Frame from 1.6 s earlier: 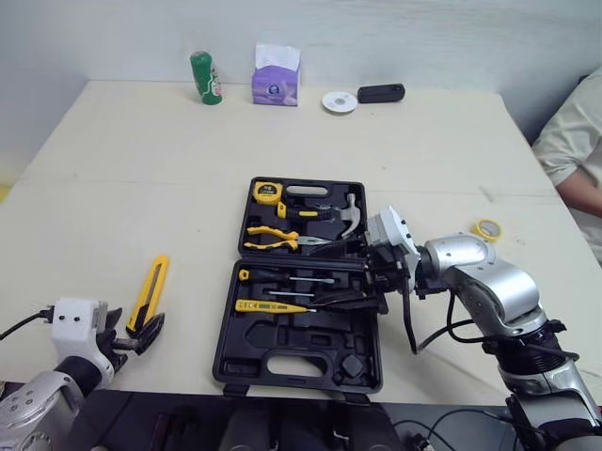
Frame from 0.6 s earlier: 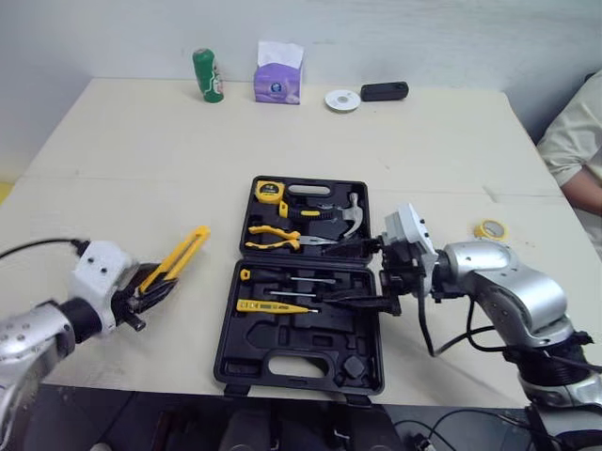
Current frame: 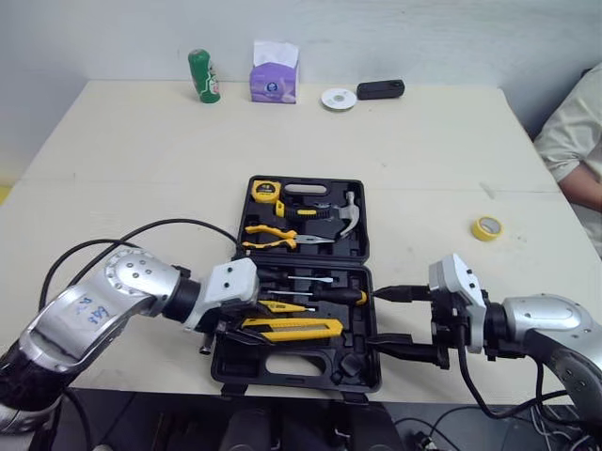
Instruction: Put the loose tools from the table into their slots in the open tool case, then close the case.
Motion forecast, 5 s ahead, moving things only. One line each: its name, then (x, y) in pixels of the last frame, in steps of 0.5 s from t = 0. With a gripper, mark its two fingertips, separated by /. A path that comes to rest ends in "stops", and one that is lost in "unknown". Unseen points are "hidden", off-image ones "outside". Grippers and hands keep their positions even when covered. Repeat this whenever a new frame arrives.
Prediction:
left gripper: (271, 316)/(276, 344) (280, 310)/(278, 346) (288, 308)/(283, 345) (296, 323)/(298, 333) (293, 327)/(293, 332) (291, 331)/(292, 337) (293, 332)/(293, 338) (191, 247)/(212, 272) (99, 234)/(134, 250) (209, 212)/(226, 251) (292, 182)/(302, 242)
right gripper: (372, 293)/(365, 340) (376, 296)/(367, 342) (379, 298)/(367, 344) (375, 293)/(364, 343) (373, 295)/(361, 346) (376, 297)/(364, 347) (380, 294)/(367, 341) (488, 255)/(456, 282) (600, 274)/(568, 297) (552, 222)/(520, 256) (489, 214)/(478, 247)

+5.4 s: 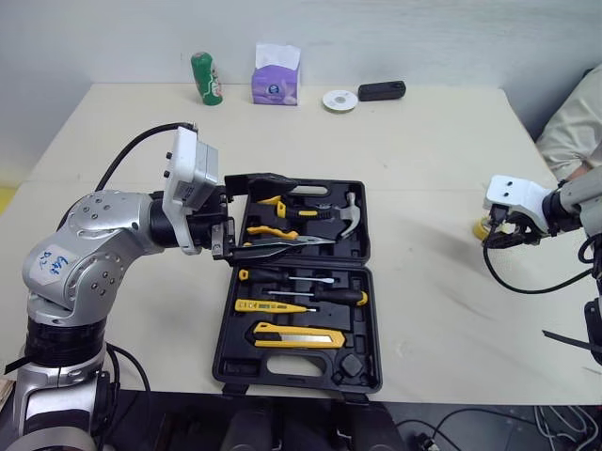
yellow tape roll: (488, 231) (485, 229) (474, 233) (438, 269) (401, 304) (368, 336) (355, 356) (358, 362) stops
left gripper: (298, 183)/(308, 242) (299, 180)/(310, 242) (299, 185)/(309, 250) (296, 229)/(297, 293) (293, 272)/(285, 335) (292, 309)/(276, 372) (297, 318)/(280, 382) (299, 313)/(284, 377) (306, 308)/(287, 370) stops
right gripper: (487, 223)/(483, 243) (482, 225)/(477, 242) (470, 234)/(466, 249) (437, 271)/(435, 285) (404, 308)/(404, 322) (375, 342)/(376, 356) (361, 359)/(364, 375) (363, 362)/(370, 384) (354, 347)/(381, 401) (345, 378)/(344, 386) (342, 375)/(342, 383)

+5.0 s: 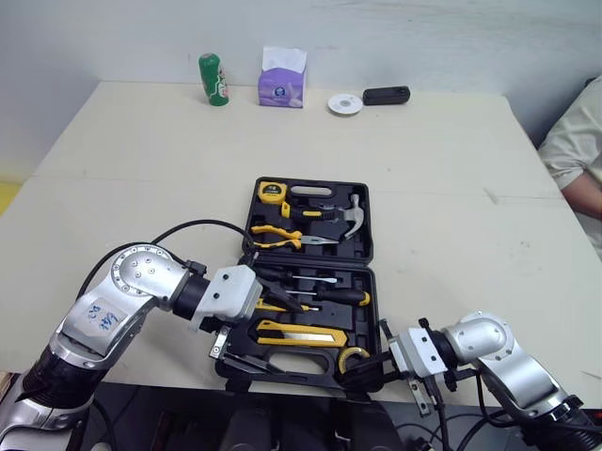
yellow utility knife: (300, 335) (298, 333) (298, 333) (298, 333) (298, 333) (303, 331) (307, 325) (308, 319) stops
yellow tape roll: (354, 363) (351, 360) (351, 360) (353, 361) (355, 362) (359, 359) (363, 349) (364, 340) stops
black plastic tool case: (302, 288) (302, 288) (302, 288) (302, 288) (302, 288) (306, 286) (309, 279) (310, 272) stops
left gripper: (305, 310)/(286, 372) (305, 305)/(285, 365) (307, 302)/(286, 359) (263, 281)/(252, 315) (219, 261)/(218, 270) (232, 254)/(233, 258) (247, 250)/(247, 254) (248, 248)/(248, 253) (218, 235)/(227, 244) (240, 212)/(249, 217) (252, 219)/(254, 226)
right gripper: (342, 375)/(342, 383) (336, 358)/(337, 365) (336, 356)/(337, 363) (363, 316)/(364, 322) (391, 277)/(391, 281) (382, 264)/(383, 269) (369, 255)/(370, 260) (368, 250)/(369, 255) (400, 243)/(392, 255) (369, 220)/(362, 225) (356, 223)/(352, 230)

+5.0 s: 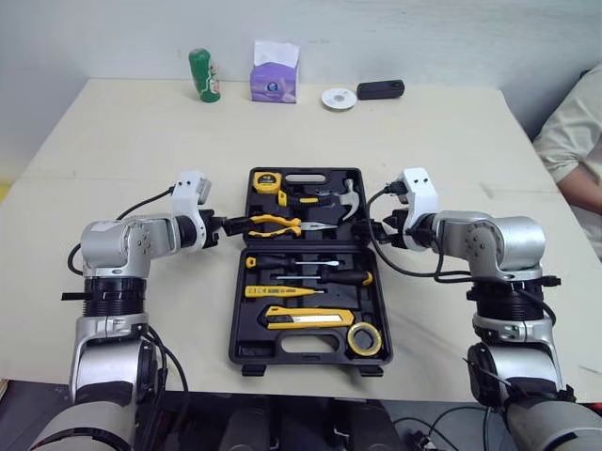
yellow utility knife: (309, 318) (309, 318) (310, 315) (311, 313) (306, 304) (299, 292) hidden hidden hidden hidden hidden
yellow tape roll: (364, 339) (364, 339) (367, 335) (370, 331) (361, 324) (350, 315) hidden hidden hidden hidden hidden
black plastic tool case: (310, 272) (310, 272) (311, 268) (312, 264) (308, 265) (302, 267) (303, 269) (307, 270) (311, 272) (322, 271) (333, 269)
left gripper: (252, 219)/(254, 226) (254, 221)/(253, 229) (255, 220)/(253, 230) (256, 219)/(254, 231) (244, 220)/(246, 236) (230, 221)/(237, 242) (230, 214)/(238, 233) (241, 201)/(246, 214) (252, 189)/(253, 195) (267, 209)/(267, 213) (266, 231)/(267, 236)
right gripper: (356, 223)/(352, 230) (357, 219)/(356, 227) (358, 216)/(356, 225) (358, 214)/(356, 223) (369, 221)/(364, 236) (383, 230)/(373, 252) (384, 259)/(374, 280) (376, 301)/(370, 315) (368, 343)/(366, 350) (368, 328)/(367, 333) (382, 303)/(381, 307)

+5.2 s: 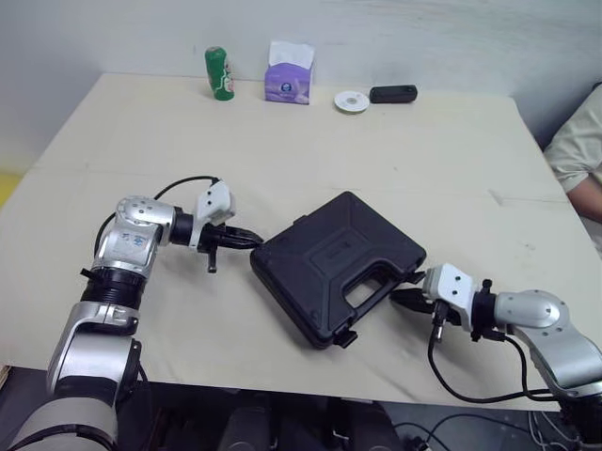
left gripper: (262, 239)/(262, 244) (330, 189)/(330, 195) (391, 244)/(390, 249) (400, 256)/(398, 260) (401, 260)/(399, 265) (403, 262)/(401, 267) (401, 261)/(399, 266) (393, 259)/(391, 264) (374, 263)/(372, 267) (355, 266)/(352, 271) (339, 276)/(336, 280)
right gripper: (390, 293)/(390, 298) (423, 289)/(422, 294) (413, 284)/(412, 288) (410, 282)/(409, 286) (406, 273)/(405, 278) (400, 267)/(399, 272) (409, 279)/(408, 284) (396, 274)/(395, 279) (403, 288)/(402, 293) (410, 303)/(409, 308) (408, 319)/(407, 324)

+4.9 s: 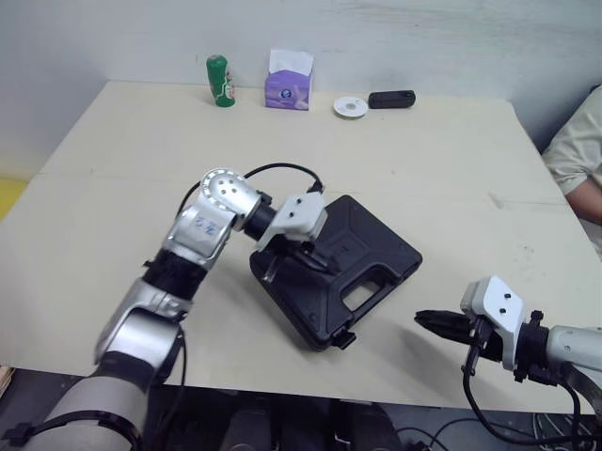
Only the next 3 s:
left gripper: (340, 269)/(337, 273) (334, 303)/(331, 307) (330, 321)/(327, 325) (331, 314)/(327, 318) (333, 310)/(330, 313) stops
right gripper: (416, 314)/(415, 319) (375, 337)/(374, 344) (344, 345)/(344, 352) (336, 333)/(335, 339) (340, 327)/(339, 333) (346, 321)/(345, 327) (351, 319)/(350, 324)

